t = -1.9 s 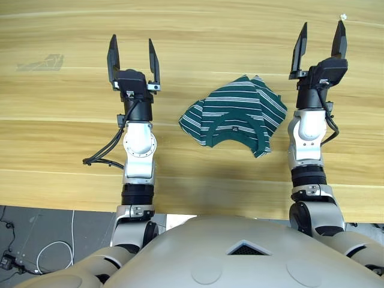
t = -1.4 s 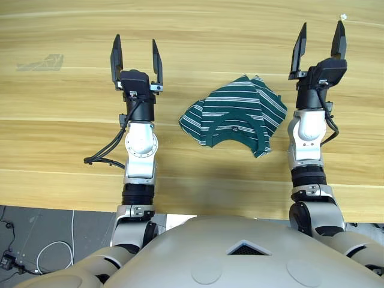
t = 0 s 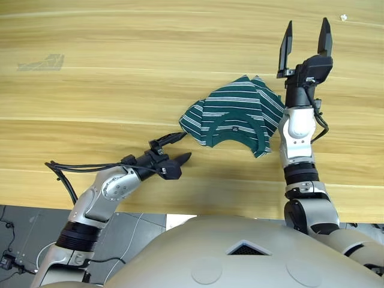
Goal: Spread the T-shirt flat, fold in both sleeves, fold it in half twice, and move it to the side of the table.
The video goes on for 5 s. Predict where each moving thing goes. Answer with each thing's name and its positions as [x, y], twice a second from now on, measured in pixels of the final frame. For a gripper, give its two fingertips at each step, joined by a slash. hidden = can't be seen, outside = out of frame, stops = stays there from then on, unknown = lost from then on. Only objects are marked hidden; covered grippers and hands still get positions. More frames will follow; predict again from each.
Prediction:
green striped T-shirt: [235, 114] [235, 114] [235, 114] [235, 115] [236, 116] [238, 116] [238, 103] [235, 81] [232, 60] [241, 18] [234, 21]
left gripper: [187, 133]/[191, 152] [200, 131]/[203, 149] [208, 130]/[210, 140] [210, 134]/[211, 139] [211, 140]/[212, 143] [208, 126]/[210, 129] [197, 96]/[199, 99] [180, 56]/[183, 58] [164, 16]/[166, 16] outside outside
right gripper: [291, 20]/[325, 17] [288, 19]/[322, 16] [286, 19]/[320, 15] [281, 54]/[312, 40] [274, 113]/[299, 83] [265, 144]/[280, 118] outside outside outside outside outside

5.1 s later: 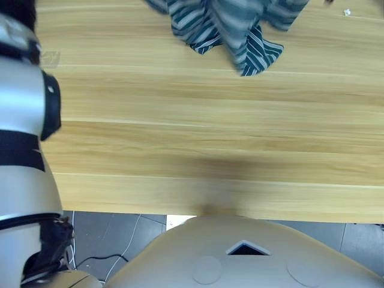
green striped T-shirt: [231, 24] [222, 80] [222, 125] [221, 137] [221, 137] [222, 137] [223, 138] [230, 142] [242, 138] [257, 147] [252, 146]
left gripper: outside [188, 118]/[188, 122] [185, 165]/[184, 169] [192, 179]/[190, 199] [185, 100]/[191, 123] [194, 120]/[199, 138] [200, 133]/[202, 151] [204, 148]/[203, 166] [202, 143]/[203, 161] [193, 138]/[194, 156] [218, 113]/[220, 133]
right gripper: outside [280, 99]/[281, 95] [268, 173]/[268, 169] [269, 193]/[265, 165] [215, 56]/[225, 25] [200, 59]/[206, 33] [196, 72]/[197, 48] [215, 79]/[219, 58] [250, 73]/[260, 53] [289, 100]/[292, 76] [265, 88]/[272, 65]

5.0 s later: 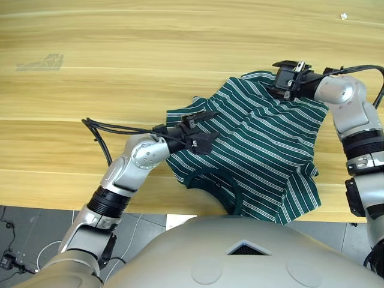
green striped T-shirt: [252, 146] [252, 146] [253, 147] [253, 147] [254, 147] [255, 147] [256, 147] [251, 143] [239, 131] [227, 119] [223, 115]
left gripper: [218, 113]/[220, 133] [226, 101]/[229, 122] [226, 102]/[229, 122] [226, 104]/[229, 122] [227, 104]/[229, 122] [229, 110]/[231, 128] [232, 121]/[233, 139] [226, 112]/[227, 130] [209, 85]/[214, 102] [192, 58]/[200, 75] [172, 67]/[183, 78]
right gripper: [265, 88]/[272, 65] [250, 64]/[260, 41] [251, 64]/[262, 42] [253, 64]/[263, 43] [257, 73]/[268, 51] [265, 71]/[278, 48] [286, 43]/[301, 22] [310, 18]/[330, 1] [326, 18]/[352, 2] [342, 18]/[373, 4] [352, 15]/[383, 4]

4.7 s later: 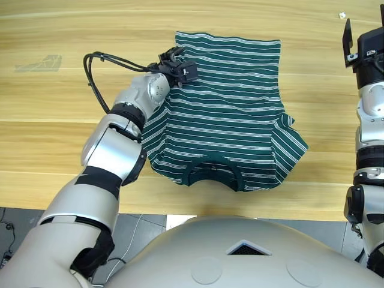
left gripper: [185, 47]/[194, 64] [164, 80]/[175, 88] [142, 112]/[155, 112] [126, 136]/[139, 130] [130, 133]/[139, 129] [136, 133]/[139, 131] [149, 131]/[151, 130] [181, 135]/[183, 134] [169, 119]/[175, 120] [140, 96]/[150, 98] [120, 81]/[133, 84]
right gripper: [349, 18]/[382, 4] [354, 13]/[383, 3] [360, 7]/[383, 2] [363, 4]/[383, 2] [358, 8]/[383, 3] [350, 13]/[383, 4] [342, 18]/[377, 5] [335, 21]/[370, 8] [331, 52]/[359, 41] [328, 93]/[346, 86] [316, 130]/[326, 123]

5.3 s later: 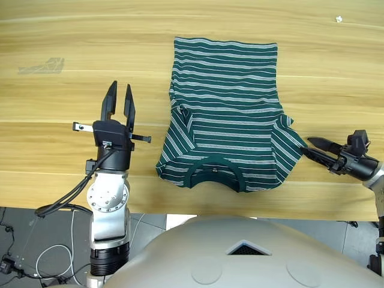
left gripper: [116, 80]/[129, 83] [126, 89]/[138, 92] [138, 94]/[149, 97] [144, 97]/[155, 100] [148, 98]/[159, 101] [153, 99]/[163, 103] [101, 93]/[112, 100] [137, 136]/[140, 148] [163, 150]/[163, 163] [166, 152]/[167, 161] [166, 160]/[166, 164]
right gripper: [301, 148]/[308, 139] [304, 151]/[307, 146] [302, 147]/[305, 144] [292, 142]/[294, 140] [267, 146]/[269, 144] [260, 151]/[262, 141] [319, 98]/[330, 89] [289, 162]/[290, 149] [278, 167]/[277, 154] [273, 171]/[272, 160] [273, 174]/[273, 170]

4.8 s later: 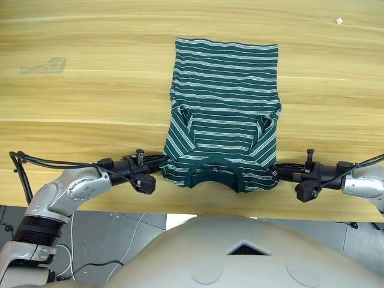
green striped T-shirt: [223, 116] [220, 122] [217, 151] [215, 119] [214, 100] [214, 96] [213, 94] [211, 94] [211, 99] [221, 117] [218, 129]
left gripper: [169, 157]/[168, 160] [162, 166]/[162, 169] [149, 203]/[148, 208] [161, 108]/[160, 112] [155, 71]/[155, 76] [153, 75]/[154, 79] [130, 61]/[142, 67] [139, 65]/[161, 84] [152, 73]/[180, 102] [173, 91]/[193, 121] [156, 68]/[181, 99]
right gripper: [272, 172]/[272, 167] [275, 176]/[275, 173] [289, 193]/[289, 188] [279, 117]/[279, 113] [268, 63]/[268, 58] [270, 65]/[271, 61] [283, 50]/[289, 44] [268, 77]/[273, 70] [258, 108]/[261, 98] [261, 146]/[263, 136] [243, 161]/[244, 152]

